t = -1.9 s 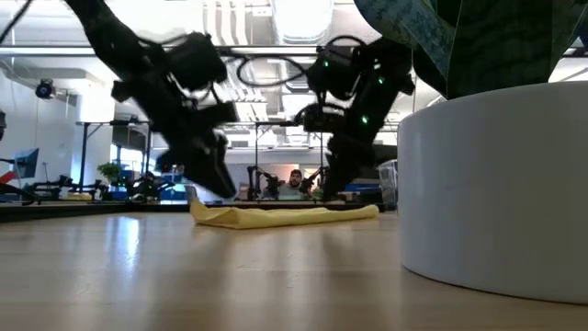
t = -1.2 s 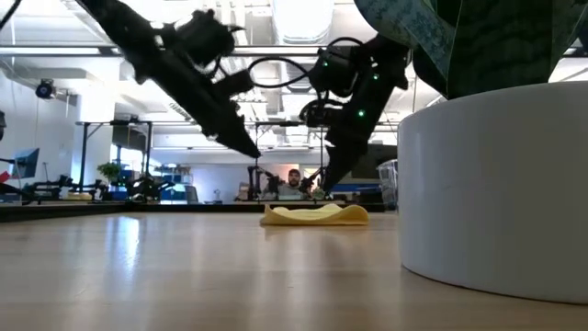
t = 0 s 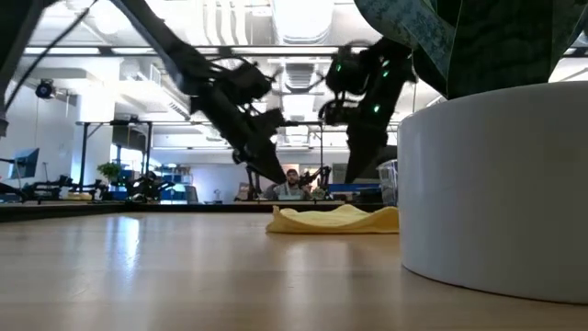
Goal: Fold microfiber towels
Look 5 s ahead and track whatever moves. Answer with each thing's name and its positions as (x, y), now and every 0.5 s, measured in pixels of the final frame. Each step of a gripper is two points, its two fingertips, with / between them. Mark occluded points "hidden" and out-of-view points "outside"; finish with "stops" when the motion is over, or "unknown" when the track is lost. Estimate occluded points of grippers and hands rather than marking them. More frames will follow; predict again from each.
yellow microfiber towel: (335, 221) (335, 221) (335, 221) (314, 220) (300, 219) (299, 214) (279, 195) (275, 194) (271, 197) (266, 201) (258, 204)
robot's left gripper: (280, 182)/(283, 181) (288, 199)/(289, 199) (289, 211)/(291, 212) (284, 214)/(284, 215) (277, 216)/(277, 216) (275, 211)/(275, 211) (262, 165)/(262, 165) (248, 169)/(248, 169) (240, 184)/(240, 184) (233, 189)/(233, 189) (213, 174)/(206, 173)
robot's right gripper: (347, 188)/(348, 186) (338, 214)/(338, 212) (343, 213)/(342, 211) (346, 212)/(345, 210) (338, 216)/(338, 214) (329, 218)/(329, 217) (318, 183)/(318, 183) (316, 178)/(316, 178) (316, 189)/(316, 189) (309, 205)/(309, 205) (304, 191)/(302, 189)

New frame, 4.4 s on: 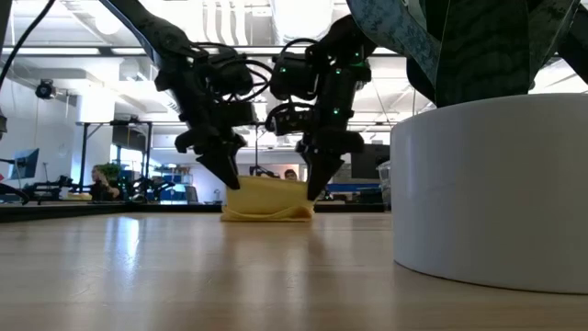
yellow microfiber towel: (268, 200) (257, 203) (259, 208) (259, 212) (261, 212) (263, 212) (252, 213) (235, 214) (235, 214) (243, 217) (244, 219)
robot's left gripper: (235, 188)/(235, 188) (220, 182)/(216, 183) (240, 182)/(239, 183) (231, 214)/(230, 218) (238, 188)/(238, 190) (237, 206)/(232, 208) (209, 221)/(200, 223) (196, 168)/(189, 169) (260, 185)/(263, 188) (298, 222)/(294, 222) (246, 141)/(233, 131)
robot's right gripper: (311, 205)/(311, 205) (305, 201)/(303, 200) (286, 197)/(287, 195) (310, 214)/(309, 212) (296, 222)/(296, 219) (270, 147)/(277, 150) (252, 196)/(256, 193) (245, 195)/(253, 194) (295, 144)/(299, 144) (336, 95)/(338, 99) (306, 146)/(322, 155)

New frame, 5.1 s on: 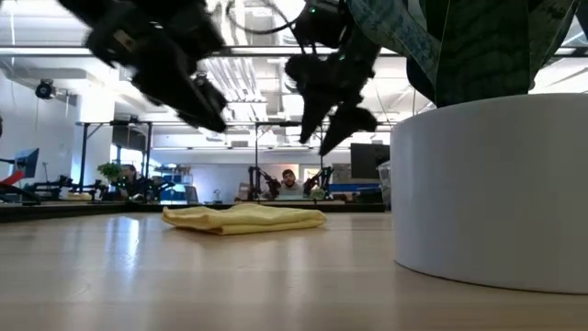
yellow microfiber towel: (243, 219) (243, 219) (243, 219) (248, 219) (321, 199) (377, 177) (400, 163) (413, 167) hidden hidden hidden
robot's left gripper: (225, 131)/(211, 120) (195, 110)/(186, 99) (188, 121)/(178, 112) (194, 115)/(184, 106) (193, 115)/(184, 106) (193, 117)/(183, 107) (193, 117)/(183, 108) (193, 116)/(184, 107) (194, 114)/(185, 104) stops
robot's right gripper: (302, 153)/(320, 163) (265, 207)/(286, 215) (270, 218)/(290, 224) (277, 226)/(279, 226) (321, 189)/(321, 189) (383, 160)/(383, 160) (419, 138)/(419, 138) (459, 177)/(459, 177) (476, 187)/(477, 186) (463, 162)/(474, 157) (456, 179)/(466, 176)

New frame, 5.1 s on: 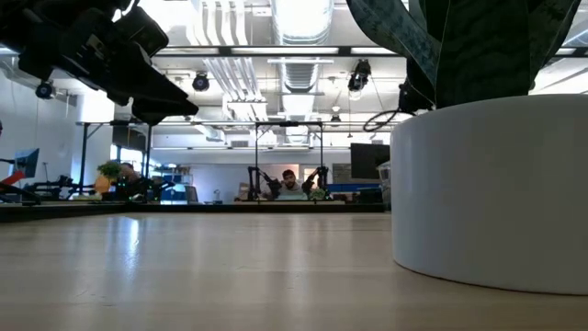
robot's left gripper: (196, 111)/(187, 101) (196, 111)/(187, 101) (196, 111)/(187, 101) (196, 111)/(187, 101) (191, 118)/(181, 108) (194, 110)/(185, 100) (195, 110)/(186, 99) (205, 93)/(196, 82) (88, 70)/(66, 37) outside outside
robot's right gripper: (454, 181)/(465, 179) (466, 166)/(467, 166) (477, 200)/(477, 200) (479, 172)/(479, 172) (502, 176)/(502, 176) (500, 198)/(500, 198) (482, 169)/(482, 169) (390, 102)/(390, 102) (352, 72)/(352, 72) (347, 73)/(347, 73) (347, 65)/(347, 65)

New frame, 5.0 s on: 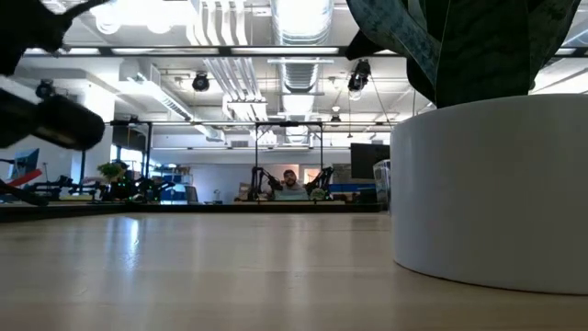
green microfiber towel: hidden hidden hidden (90, 224) (145, 208) (220, 185) (231, 177) (231, 172) stops
robot's left gripper: outside outside outside (102, 181)/(102, 181) (196, 130)/(196, 130) (226, 102)/(226, 102) (233, 90)/(233, 90) (228, 79)/(228, 79) (227, 71)/(227, 71) stops
robot's right gripper: (347, 65)/(347, 65) (347, 66)/(347, 66) (348, 66)/(348, 66) (348, 66)/(348, 66) (342, 72)/(347, 75) (314, 95)/(321, 102) (284, 142)/(291, 150) (305, 194)/(309, 198) (311, 194)/(307, 197) (304, 213)/(303, 212) (311, 223)/(311, 223)

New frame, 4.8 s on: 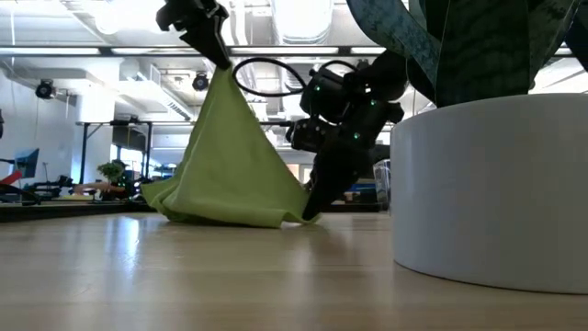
green microfiber towel: (228, 169) (233, 169) (240, 152) (275, 125) (281, 163) (286, 183) (287, 195) (284, 203) (283, 204) (287, 207) (289, 211)
robot's left gripper: (228, 69)/(228, 69) (225, 72)/(225, 72) (217, 54)/(217, 54) (229, 44)/(229, 44) (212, 114)/(212, 114) (187, 143)/(187, 143) (217, 161)/(217, 161) (208, 175)/(208, 175) (207, 176)/(207, 176) (212, 180)/(212, 180) (213, 194)/(213, 194)
robot's right gripper: (303, 230)/(302, 230) (315, 187)/(315, 187) (320, 113)/(320, 113) (332, 78)/(332, 78) (355, 135)/(355, 135) (420, 158)/(420, 158) (372, 177)/(372, 177) (357, 190)/(357, 190) (356, 201)/(356, 201) (356, 195)/(356, 195) (354, 203)/(353, 201)

